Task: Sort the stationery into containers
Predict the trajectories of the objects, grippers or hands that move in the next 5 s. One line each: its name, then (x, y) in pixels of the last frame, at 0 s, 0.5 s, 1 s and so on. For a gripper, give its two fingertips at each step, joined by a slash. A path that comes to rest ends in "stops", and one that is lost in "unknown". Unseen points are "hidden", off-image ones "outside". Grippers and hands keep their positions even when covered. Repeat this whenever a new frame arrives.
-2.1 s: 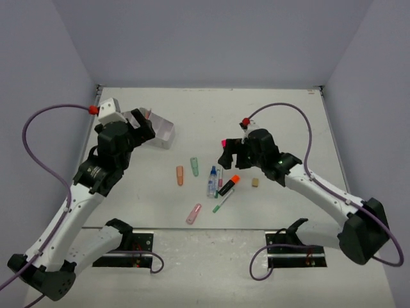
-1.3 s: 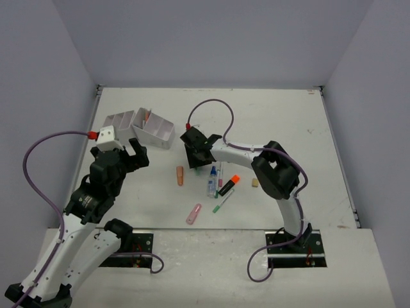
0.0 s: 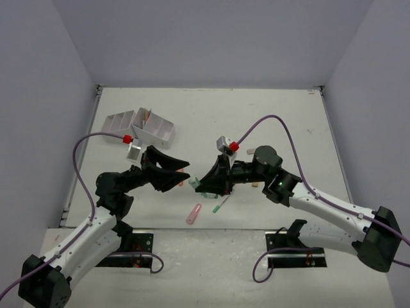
green translucent correction tape: (199, 187) (196, 180) (196, 175) hidden hidden hidden hidden hidden hidden hidden hidden
orange translucent correction tape: (180, 175) (180, 175) (180, 175) (180, 175) (180, 175) (180, 175) (180, 175) (180, 175) (191, 172) (201, 169) (202, 164)
robot's left gripper: (188, 164)/(189, 174) (191, 174)/(191, 177) (191, 170)/(191, 170) (183, 135)/(183, 135) (148, 113)/(148, 113) (145, 118)/(146, 118) (146, 119)/(162, 116) (109, 123)/(133, 114) (119, 140)/(143, 134) (175, 157)/(189, 158) (198, 157)/(202, 158)
robot's right gripper: (195, 188)/(195, 187) (193, 181)/(193, 180) (192, 175)/(192, 173) (203, 176)/(209, 160) (227, 171)/(240, 157) (228, 172)/(241, 157) (212, 172)/(227, 163) (175, 176)/(188, 171) (182, 176)/(186, 175) (199, 172)/(204, 170) (199, 167)/(203, 165)

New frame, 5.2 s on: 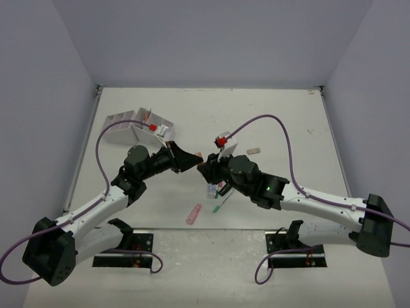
orange translucent correction tape: (202, 163) hidden hidden (156, 128) stops
black highlighter with pink cap: hidden hidden (227, 151) (227, 151) (227, 151) (227, 151) (227, 151) (227, 151) (223, 150) (208, 150) (201, 154)
robot's left gripper: (200, 158)/(202, 159) (191, 120)/(193, 120) (153, 106)/(155, 106) (151, 115)/(158, 117) (133, 100)/(158, 101) (126, 146)/(150, 145) (132, 153)/(155, 154) (134, 153)/(156, 154) (149, 151)/(169, 153) (191, 143)/(201, 148) (203, 144)/(204, 144)
robot's right gripper: (198, 166)/(203, 164) (198, 167)/(219, 159) (225, 163)/(246, 158) (224, 164)/(244, 159) (221, 167)/(242, 163) (230, 165)/(242, 164) (225, 150)/(237, 149) (225, 154)/(232, 153) (231, 155)/(235, 155) (207, 155)/(211, 153) (201, 161)/(206, 158)

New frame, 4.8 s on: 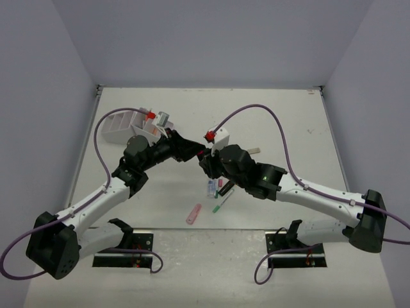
black highlighter with pink cap: (204, 160) (195, 142) hidden hidden (168, 131) (168, 131) (168, 131) (168, 131) (168, 131) (168, 131) hidden
black highlighter with orange cap: (229, 185) (229, 185) (229, 185) (229, 185) (229, 185) hidden hidden hidden hidden hidden (213, 162)
robot's left gripper: (199, 144)/(205, 146) (192, 121)/(193, 122) (167, 110)/(169, 110) (154, 113)/(170, 113) (144, 100)/(167, 97) (142, 141)/(165, 142) (142, 145)/(165, 147) (144, 146)/(166, 149) (145, 146)/(168, 150) (164, 148)/(182, 151) (202, 149)/(211, 154)
robot's right gripper: (201, 161)/(206, 159) (205, 156)/(228, 147) (234, 158)/(257, 155) (231, 163)/(253, 159) (226, 170)/(245, 173) (217, 181)/(225, 185) (221, 184)/(227, 188) (221, 187)/(228, 190) (224, 186)/(229, 189) (231, 175)/(236, 177) (214, 172)/(219, 169)

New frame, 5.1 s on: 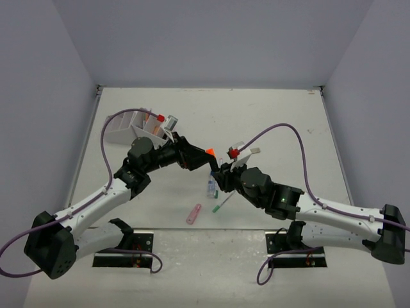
black highlighter with orange cap: (213, 162) (211, 162) hidden hidden hidden (165, 131) stops
robot's left gripper: (204, 151)/(213, 156) (213, 155)/(214, 156) (176, 104)/(179, 104) (159, 112)/(162, 112) (155, 116)/(169, 116) (147, 106)/(171, 103) (145, 150)/(168, 150) (147, 153)/(170, 155) (147, 149)/(169, 152) (147, 146)/(169, 151) (149, 146)/(171, 153)
robot's right gripper: (213, 172)/(218, 169) (210, 172)/(215, 169) (221, 171)/(243, 164) (224, 172)/(245, 165) (223, 173)/(244, 166) (248, 159)/(269, 165) (247, 146)/(263, 155) (248, 146)/(259, 154) (249, 145)/(258, 151) (245, 147)/(260, 152) (245, 151)/(265, 150)

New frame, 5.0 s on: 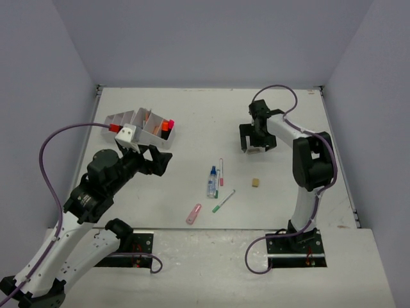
grey-white rectangular eraser: (254, 151) (254, 151) (254, 151) (254, 152) (254, 153) (255, 155) (222, 164) (208, 161) hidden hidden hidden
robot's left gripper: (149, 146)/(171, 153) (152, 147)/(173, 156) (148, 143)/(170, 154) (142, 140)/(164, 152) (137, 138)/(161, 151) (150, 141)/(171, 149) (172, 143)/(191, 143) (200, 148)/(211, 148) (209, 151)/(216, 152) (210, 149)/(217, 151) (216, 154)/(220, 157)
robot's right gripper: (245, 152)/(265, 150) (246, 151)/(264, 149) (248, 152)/(263, 150) (248, 151)/(260, 150) (250, 154)/(260, 152) (251, 157)/(261, 157) (217, 154)/(227, 149) (204, 162)/(212, 153) (204, 163)/(213, 154) (208, 159)/(217, 151) (212, 162)/(221, 154)

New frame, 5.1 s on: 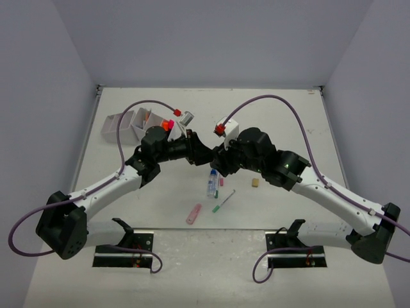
robot's left gripper: (216, 154)/(221, 157) (221, 156)/(222, 157) (199, 130)/(200, 130) (127, 97)/(129, 97) (87, 105)/(89, 105) (103, 116)/(104, 116) (101, 116)/(107, 117) (91, 80)/(113, 78) (116, 123)/(139, 126) (136, 131)/(157, 139) (141, 133)/(160, 141)
robot's right gripper: (212, 163)/(221, 154) (214, 162)/(222, 153) (218, 157)/(239, 142) (235, 157)/(259, 148) (234, 159)/(257, 149) (230, 161)/(253, 151) (230, 161)/(252, 150) (237, 159)/(259, 155) (243, 183)/(258, 184) (249, 184)/(259, 185) (252, 185)/(255, 186)

